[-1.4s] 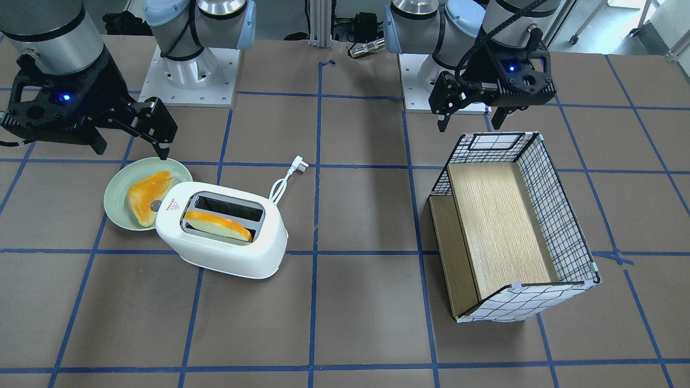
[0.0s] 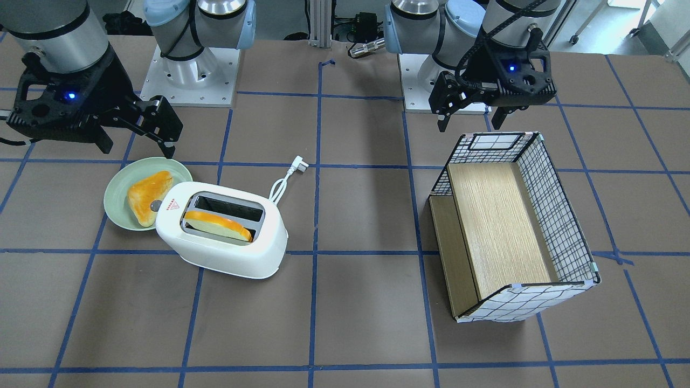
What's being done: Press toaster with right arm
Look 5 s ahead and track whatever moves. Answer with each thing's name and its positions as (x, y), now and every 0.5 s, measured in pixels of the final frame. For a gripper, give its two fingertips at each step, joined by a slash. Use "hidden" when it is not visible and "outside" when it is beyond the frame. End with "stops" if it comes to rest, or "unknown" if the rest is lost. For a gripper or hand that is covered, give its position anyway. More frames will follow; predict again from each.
robot's right gripper: (171, 154)/(113, 149) (168, 154)/(110, 150) (134, 160)/(77, 161) (106, 169)/(72, 172) (114, 182)/(112, 183) (132, 191)/(132, 191) (131, 204)/(131, 204) (139, 208)/(139, 208) (152, 204)/(152, 204) (162, 201)/(161, 201) (163, 202)/(163, 202)

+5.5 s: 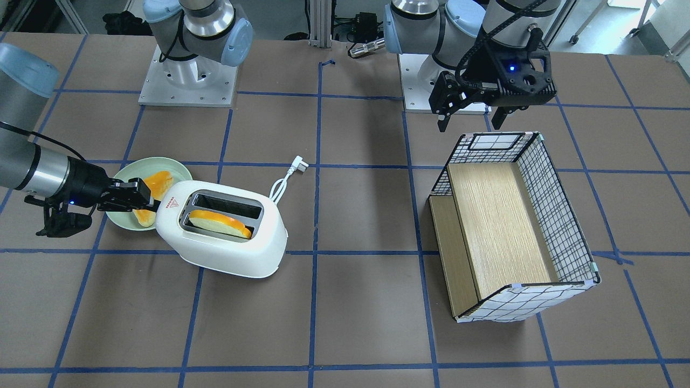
robot's right gripper: (162, 208)/(162, 208) (165, 209)/(165, 209) (167, 210)/(166, 210) (140, 207)/(139, 207) (97, 183)/(96, 183) (67, 157)/(57, 157) (90, 151)/(44, 145) (137, 157)/(82, 146) (179, 163)/(123, 155) (186, 164)/(128, 160) (176, 164)/(116, 161)

